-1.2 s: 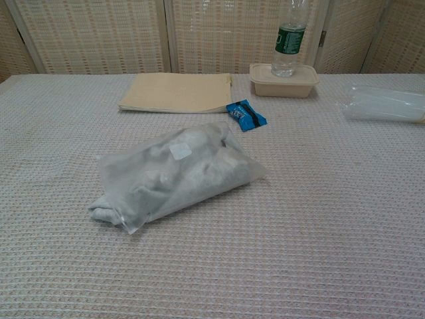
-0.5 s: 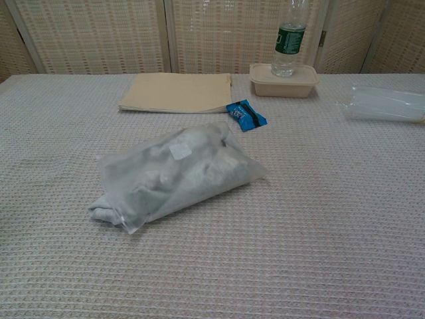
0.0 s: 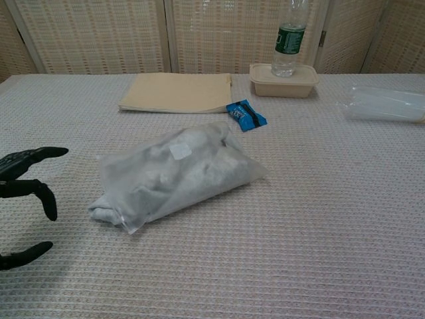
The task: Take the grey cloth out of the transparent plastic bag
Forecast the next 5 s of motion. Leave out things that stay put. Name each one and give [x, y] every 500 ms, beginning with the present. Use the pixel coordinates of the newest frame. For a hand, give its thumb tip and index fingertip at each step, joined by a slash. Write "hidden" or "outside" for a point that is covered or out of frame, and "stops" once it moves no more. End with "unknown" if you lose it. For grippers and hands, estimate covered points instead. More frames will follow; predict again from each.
grey cloth: [178, 178] [178, 178] [178, 178] [178, 178] [179, 179] [179, 183] [175, 181] [174, 180] [172, 175] [159, 169] [128, 172]
translucent plastic bag: [177, 173] [177, 173] [177, 173] [177, 174] [177, 175] [177, 179] [175, 177] [175, 176] [175, 172] [190, 162] [237, 155]
left robot hand: [51, 244]/[54, 219] [100, 234]/[104, 209] [101, 220]/[105, 199] [104, 218]/[106, 205] [104, 217]/[105, 209] [107, 227]/[108, 220] [102, 219]/[103, 211] [97, 212]/[99, 205] [92, 204]/[93, 196] [71, 188]/[71, 181] [44, 175]/[44, 167]
right robot hand: outside outside outside outside outside [378, 189]/[366, 157] [287, 181]/[282, 158] [261, 179]/[259, 156] [250, 168]/[248, 152] [270, 146]/[266, 140] [321, 133]/[315, 122]

